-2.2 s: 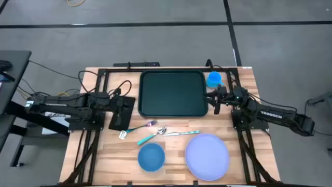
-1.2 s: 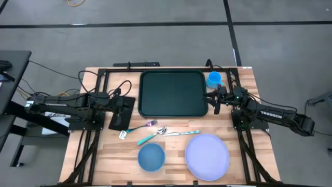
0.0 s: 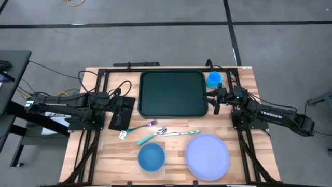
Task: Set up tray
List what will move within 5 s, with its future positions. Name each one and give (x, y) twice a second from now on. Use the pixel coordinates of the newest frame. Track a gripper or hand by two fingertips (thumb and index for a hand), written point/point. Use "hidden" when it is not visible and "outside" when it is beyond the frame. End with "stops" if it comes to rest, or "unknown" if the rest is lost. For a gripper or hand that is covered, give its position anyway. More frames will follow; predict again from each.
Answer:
robot's left gripper: (134, 108)/(134, 108) (136, 102)/(136, 102) (135, 90)/(135, 90) stops
robot's right gripper: (202, 98)/(203, 94) (203, 96)/(203, 92) (205, 99)/(205, 95) (203, 81)/(204, 77) (213, 70)/(215, 67) (222, 79)/(224, 76) (222, 82)/(224, 79) (221, 83)/(225, 78) (220, 87)/(225, 82) stops

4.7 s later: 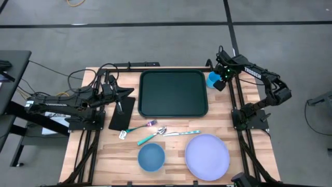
blue mug: (214, 80) (214, 80) (214, 80) (214, 80) (214, 80) (214, 80) (213, 80) (213, 80) (213, 78) (211, 72) (207, 72)
robot's right gripper: (219, 86)/(224, 81) (219, 86)/(224, 81) (219, 86)/(224, 81) (219, 89)/(223, 83) (219, 88)/(223, 83) (218, 85)/(221, 82) (219, 84)/(221, 82) (219, 84)/(220, 82) (219, 84)/(220, 83) (218, 77)/(219, 76) (212, 73)/(212, 72)

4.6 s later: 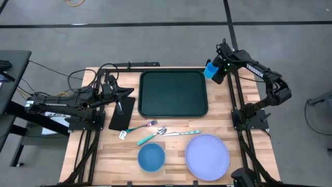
blue mug: (211, 71) (206, 72) (200, 73) (195, 73) stops
human hand: outside outside (229, 186)/(231, 178) (224, 181)/(223, 170) (225, 181)/(225, 169) stops
robot's right gripper: (218, 75)/(219, 74) (211, 74)/(211, 72) (208, 74)/(208, 73) (202, 73)/(202, 72) stops

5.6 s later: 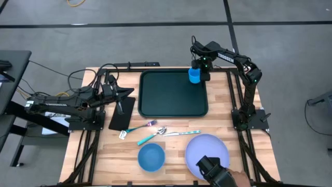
robot's left gripper: (134, 89)/(134, 89) (134, 89)/(134, 89) (134, 89)/(134, 89) (134, 89)/(134, 89) (134, 89)/(134, 89) (135, 91)/(135, 91) (135, 95)/(135, 95) stops
robot's right gripper: (203, 75)/(203, 74) (203, 75)/(203, 73) (202, 75)/(202, 72) (206, 75)/(205, 70) (209, 76)/(209, 72) (212, 83)/(213, 80) (213, 108)/(213, 105) (209, 124)/(209, 120) (211, 137)/(210, 133) (212, 138)/(211, 134) (210, 137)/(210, 135)

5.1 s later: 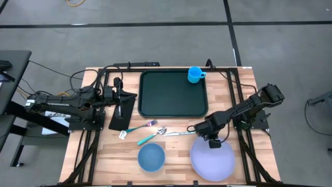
lavender plate: (212, 158) (209, 150) (203, 137) (194, 114) (189, 102) (185, 97) (181, 93) (180, 92) (180, 93) stops
robot's right gripper: (210, 137)/(210, 136) (209, 136)/(208, 136) (196, 115)/(196, 115) (187, 92)/(187, 92) (175, 80)/(175, 80) (170, 79)/(170, 79) stops

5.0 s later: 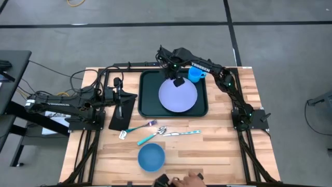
robot's left gripper: (138, 95)/(138, 95) (138, 95)/(138, 95) (138, 96)/(138, 96) (138, 97)/(138, 97) (138, 97)/(138, 97) (138, 97)/(138, 97) (138, 95)/(138, 95) (144, 106)/(144, 106) (151, 107)/(151, 107) (148, 131)/(148, 131) (148, 140)/(148, 140)
robot's right gripper: (169, 79)/(168, 78) (171, 104)/(171, 103) (176, 116)/(176, 116) (188, 114)/(188, 114) (172, 125)/(171, 124) (164, 131)/(162, 126) (159, 131)/(158, 127) (188, 131)/(187, 127) (200, 126)/(199, 121) (191, 131)/(189, 126) (190, 130)/(189, 125)

